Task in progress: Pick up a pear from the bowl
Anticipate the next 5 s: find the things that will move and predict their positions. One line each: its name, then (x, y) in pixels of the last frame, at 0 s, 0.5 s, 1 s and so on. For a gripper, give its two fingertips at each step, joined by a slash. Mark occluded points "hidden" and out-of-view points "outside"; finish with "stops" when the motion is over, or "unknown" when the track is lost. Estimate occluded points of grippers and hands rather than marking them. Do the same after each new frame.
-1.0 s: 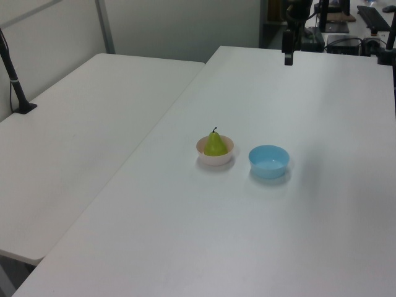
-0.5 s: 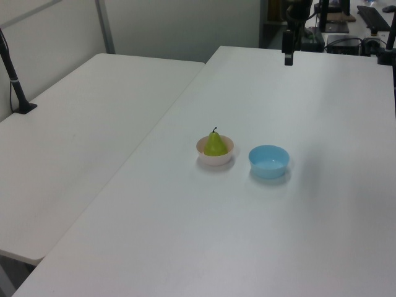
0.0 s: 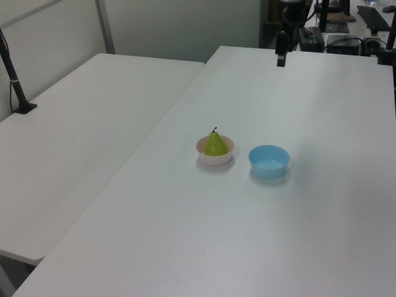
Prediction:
green pear: (215, 147) (215, 147) (215, 147) (215, 147) (215, 147) (214, 147) (210, 141) (216, 117) (228, 98) (232, 100) (231, 107)
gripper: (288, 53)/(280, 66) (259, 79)/(252, 92) (237, 113)/(231, 128) (226, 135)/(221, 151) (218, 139)/(213, 153) (216, 143)/(212, 156) (213, 138)/(209, 150) (219, 112)/(214, 123) (232, 94)/(227, 105) (236, 94)/(231, 104) (234, 103)/(229, 113)

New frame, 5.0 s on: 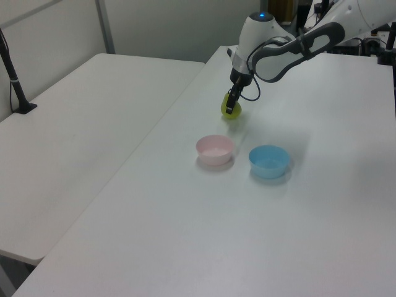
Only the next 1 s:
gripper: (234, 103)/(229, 113) (235, 92)/(228, 105) (254, 65)/(247, 78)

